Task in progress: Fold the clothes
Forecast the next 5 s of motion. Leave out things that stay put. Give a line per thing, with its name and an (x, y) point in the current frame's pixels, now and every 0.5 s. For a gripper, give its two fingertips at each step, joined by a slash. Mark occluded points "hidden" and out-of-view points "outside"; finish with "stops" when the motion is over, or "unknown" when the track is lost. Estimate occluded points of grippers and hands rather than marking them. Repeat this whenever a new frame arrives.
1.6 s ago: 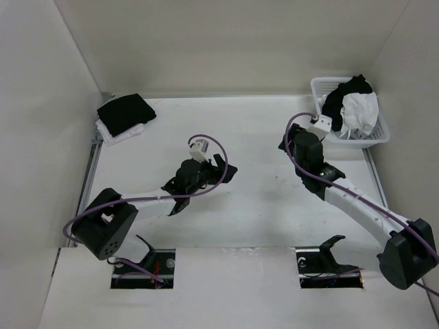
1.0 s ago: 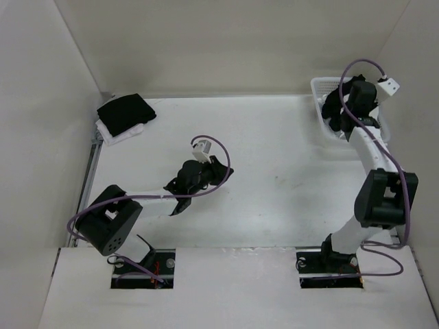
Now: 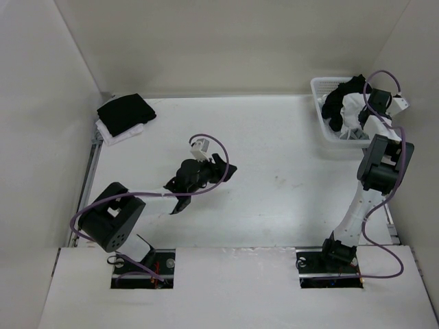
white tank top: (357, 112) (305, 123) (252, 133) (238, 168) (233, 175) (231, 174) (228, 153) (223, 139) (223, 183) (221, 184) (219, 185)
robot's left gripper: (227, 167)/(236, 167) (227, 168)/(236, 168) (191, 154)/(201, 150) (197, 167)/(206, 163) (204, 171)/(212, 169) (210, 173)/(211, 173) (203, 129)/(205, 128) (197, 79)/(200, 78) (159, 157)/(165, 151) (178, 183)/(187, 179) (210, 168)/(218, 167)
robot's right gripper: (370, 122)/(370, 122) (364, 84)/(364, 84) (285, 100)/(286, 100) (272, 171)/(273, 172) (239, 196)/(247, 196) (243, 187)/(244, 187) (250, 144)/(250, 144) (245, 84)/(245, 84) (175, 232)/(182, 226) (219, 181)/(223, 180) (230, 190)/(237, 189)

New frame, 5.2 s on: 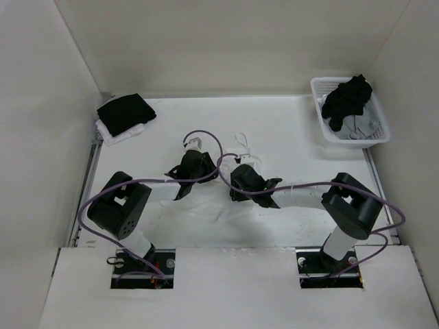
white tank top: (219, 185) (219, 185) (219, 185) (219, 185) (219, 185) (219, 185) (220, 183) (220, 183) (222, 183) (228, 171) (228, 169)
robot's left gripper: (212, 172)/(218, 170) (213, 169)/(219, 168) (211, 166)/(216, 164) (214, 166)/(220, 164) (217, 177)/(223, 175) (223, 183)/(228, 181) (222, 177)/(227, 175) (221, 170)/(225, 167) (203, 169)/(209, 167) (175, 188)/(183, 182) (169, 197)/(176, 193)
robot's right gripper: (231, 193)/(235, 192) (232, 208)/(233, 208) (237, 233)/(243, 230) (225, 194)/(231, 192) (227, 197)/(231, 196) (223, 203)/(230, 200) (227, 209)/(228, 209) (236, 227)/(245, 223) (249, 170)/(251, 171) (261, 130)/(271, 136) (252, 161)/(262, 165)

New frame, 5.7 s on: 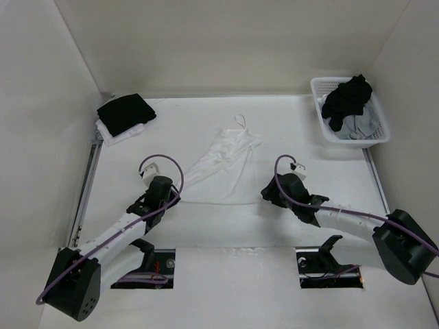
white tank top: (228, 169) (228, 169) (228, 168) (230, 165) (227, 170) (222, 101) (227, 134) (223, 175) (222, 174) (222, 168) (222, 162)
robot's left gripper: (174, 194)/(176, 193) (176, 191)/(178, 190) (178, 179)/(180, 178) (149, 124)/(150, 123) (173, 113)/(175, 112) (162, 80)/(163, 79) (174, 147)/(176, 146) (174, 188)/(175, 187) (178, 161)/(179, 160) (181, 138)/(182, 137) (178, 138)/(183, 133)
robot's right gripper: (262, 191)/(272, 195) (258, 197)/(261, 198) (262, 189)/(262, 189) (304, 138)/(304, 138) (281, 117)/(281, 117) (279, 81)/(279, 81) (275, 159)/(275, 159) (265, 205)/(265, 205) (269, 170)/(269, 170) (267, 144)/(267, 144) (266, 145)/(272, 148)

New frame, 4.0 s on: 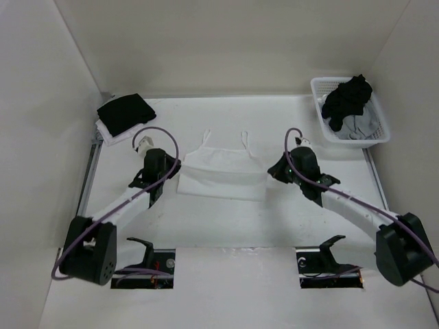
white tank top: (222, 173) (222, 167) (222, 161) (222, 160) (222, 160) (220, 165) (217, 173) (213, 197) (217, 189) (220, 171) (218, 151)
robot's left gripper: (178, 161)/(179, 160) (181, 138)/(182, 137) (178, 138)/(183, 133) (173, 176)/(180, 170) (178, 171)/(181, 168) (178, 170)/(179, 168) (176, 159)/(177, 158) (159, 164)/(161, 164) (176, 167)/(177, 166) (180, 145)/(181, 144) (161, 141)/(162, 140)
robot's right gripper: (269, 170)/(269, 170) (267, 144)/(267, 144) (266, 145)/(272, 148) (262, 177)/(270, 180) (256, 177)/(262, 180) (257, 178)/(260, 179) (260, 177)/(260, 177) (265, 198)/(265, 198) (261, 174)/(261, 174) (259, 151)/(259, 151) (274, 159)/(274, 159)

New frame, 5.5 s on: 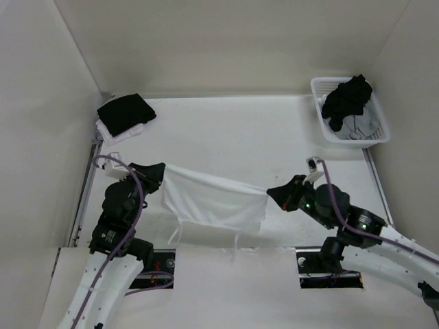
white tank top: (214, 201) (221, 186) (222, 182) (223, 183) (224, 186) (225, 187) (224, 187) stops
robot's left gripper: (162, 164)/(164, 163) (183, 162)/(184, 161) (179, 161)/(180, 159) (176, 175)/(178, 173) (178, 188)/(180, 186) (177, 179)/(182, 176) (195, 178)/(199, 175) (183, 175)/(186, 172) (189, 168)/(192, 165) (187, 167)/(191, 165) (192, 166)/(195, 164)
robot's right gripper: (268, 189)/(268, 189) (260, 164)/(260, 164) (265, 167)/(265, 167) (268, 179)/(268, 179) (267, 195)/(267, 195) (267, 189)/(268, 189) (259, 182)/(259, 182) (250, 178)/(250, 179) (256, 180)/(263, 185) (253, 186)/(255, 187) (267, 183)/(267, 183)

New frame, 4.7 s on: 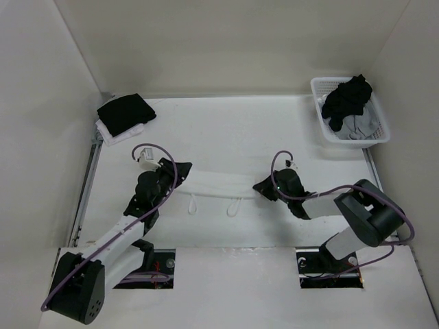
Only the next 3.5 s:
robot's left gripper: (187, 165)/(190, 163) (193, 168)/(196, 165) (188, 166)/(192, 163) (178, 167)/(182, 164) (204, 172)/(210, 169) (203, 173)/(208, 169) (192, 161)/(202, 156) (159, 173)/(176, 161)
robot's right gripper: (254, 186)/(254, 186) (270, 178)/(270, 178) (224, 168)/(224, 168) (198, 176)/(210, 176) (225, 167)/(225, 167) (231, 182)/(231, 182) (229, 167)/(239, 169) (256, 168)/(274, 171)

